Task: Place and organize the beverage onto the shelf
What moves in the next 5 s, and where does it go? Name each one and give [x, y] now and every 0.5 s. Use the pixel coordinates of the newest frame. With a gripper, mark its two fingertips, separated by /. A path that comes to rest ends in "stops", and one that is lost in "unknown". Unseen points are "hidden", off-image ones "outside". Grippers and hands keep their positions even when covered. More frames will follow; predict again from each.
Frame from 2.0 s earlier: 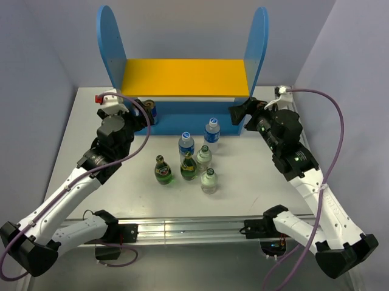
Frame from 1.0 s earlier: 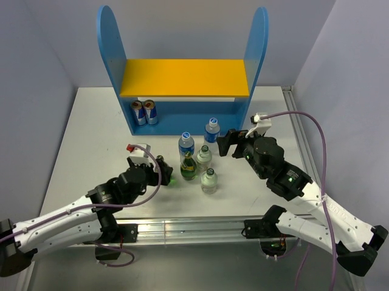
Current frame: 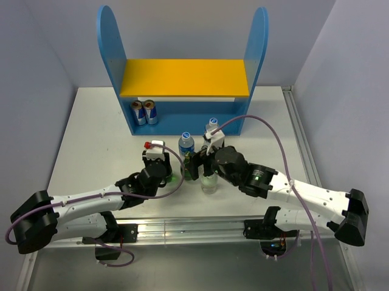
green glass bottle with yellow label: [188, 167] [188, 167] [188, 167] [189, 168] [194, 171] [195, 130] [211, 76] [231, 66] [236, 63] stops
green glass bottle with red and white label: [163, 172] [163, 171] [163, 171] [163, 171] [163, 171] [163, 171] [163, 171] [163, 171] [163, 171] [164, 166] [171, 136]
robot's left gripper: [158, 156]/[168, 157] [156, 156]/[166, 157] [155, 156]/[165, 157] [155, 156]/[165, 157] [155, 156]/[165, 157] [155, 156]/[165, 157] [155, 158]/[165, 159] [157, 158]/[166, 159] [157, 158]/[167, 159] [157, 157]/[166, 159] [166, 122]/[175, 124]
robot's right gripper: [186, 164]/[204, 153] [178, 163]/[197, 154] [180, 158]/[196, 153] [186, 152]/[190, 151] [190, 156]/[197, 154] [197, 111]/[205, 109] [210, 54]/[219, 54] [238, 45]/[247, 46] [226, 41]/[251, 46] [227, 61]/[252, 65] [231, 90]/[256, 93]

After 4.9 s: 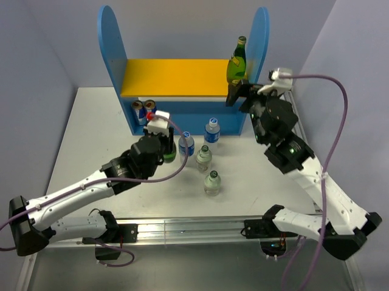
green glass bottle with red and white label: [167, 147] [188, 86] [202, 68] [212, 69] [215, 68] [217, 66] stops
robot's left gripper: [163, 129]/[173, 131] [188, 62]/[197, 66] [204, 49]/[212, 53] [218, 48]/[225, 52] [224, 45]/[231, 49] [213, 52]/[232, 64] [187, 62]/[211, 74] [163, 147]/[184, 157] [169, 152]/[188, 159] [175, 140]/[194, 147] [183, 134]/[200, 140]
robot's right gripper: [231, 83]/[257, 86] [243, 108]/[267, 112] [246, 113]/[269, 118] [245, 114]/[269, 119] [244, 115]/[267, 120] [242, 116]/[266, 120] [242, 116]/[265, 121] [230, 120]/[253, 123] [228, 123]/[251, 126] stops

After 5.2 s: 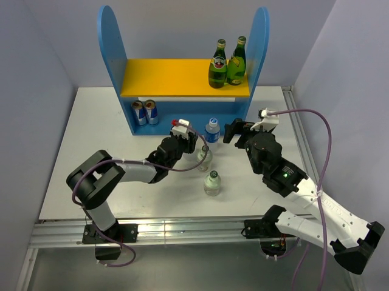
plastic bottle with blue label: [187, 141] [176, 130] [157, 96] [137, 68] [131, 56] stops
robot's left gripper: [188, 133]/[196, 136] [173, 118]/[186, 123] [140, 44]/[158, 46] [129, 50]/[144, 51] [121, 50]/[142, 49] [120, 51]/[145, 51] [110, 58]/[138, 57] [176, 126]/[192, 138] [190, 120]/[205, 132] [205, 119]/[217, 132] [213, 121]/[227, 134]

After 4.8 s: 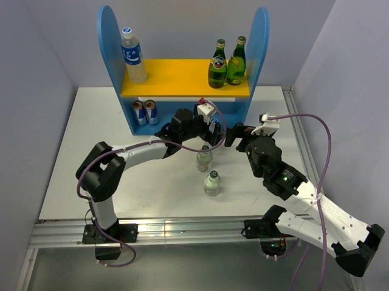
plastic bottle with blue label: [133, 56] [133, 56] [133, 56] [133, 56] [133, 56] [133, 56] [131, 56] [127, 54] stops
plastic bottle with blue label: [211, 135] [211, 135] [211, 133] [201, 117] [176, 74] hidden hidden [145, 54] stops
robot's left gripper: [213, 122]/[226, 135] [210, 124]/[225, 136] [212, 127]/[220, 133] [200, 121]/[210, 127] [172, 61]/[188, 66] [154, 51]/[169, 53] [146, 52]/[160, 53] [131, 48]/[151, 46] [126, 44]/[150, 40] [140, 77]/[166, 79] [170, 151]/[187, 161]

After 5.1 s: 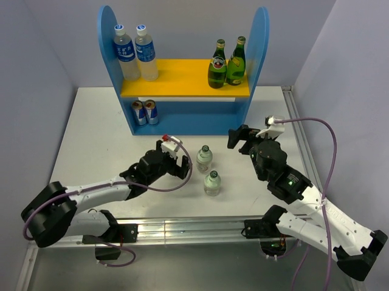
clear glass bottle with green cap: [204, 159] [204, 159] [204, 159] [202, 156] [197, 130] [196, 121] [193, 118] stops
robot's left gripper: [175, 153]/[192, 164] [196, 154]/[210, 166] [204, 149]/[218, 160] [202, 146]/[214, 153] [196, 120]/[209, 125] [193, 113]/[206, 116] [186, 109]/[204, 111] [184, 111]/[202, 113] [181, 112]/[200, 114] [171, 147]/[191, 154] [189, 177]/[202, 191]

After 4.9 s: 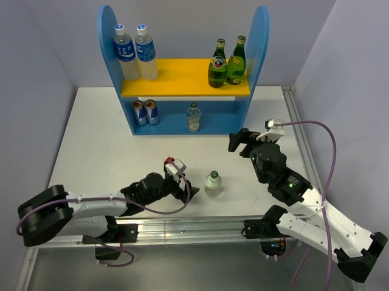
clear glass bottle with green cap: [212, 184] [213, 182] [217, 178] [221, 154] [218, 134] [214, 121] stops
robot's left gripper: [185, 175]/[199, 189] [207, 173]/[219, 188] [219, 171]/[228, 182] [221, 147]/[233, 155] [215, 120]/[229, 124] [210, 116]/[223, 119] [208, 112]/[222, 114] [205, 111]/[224, 113] [208, 114]/[227, 116] [206, 117]/[225, 119] [201, 125]/[220, 127]

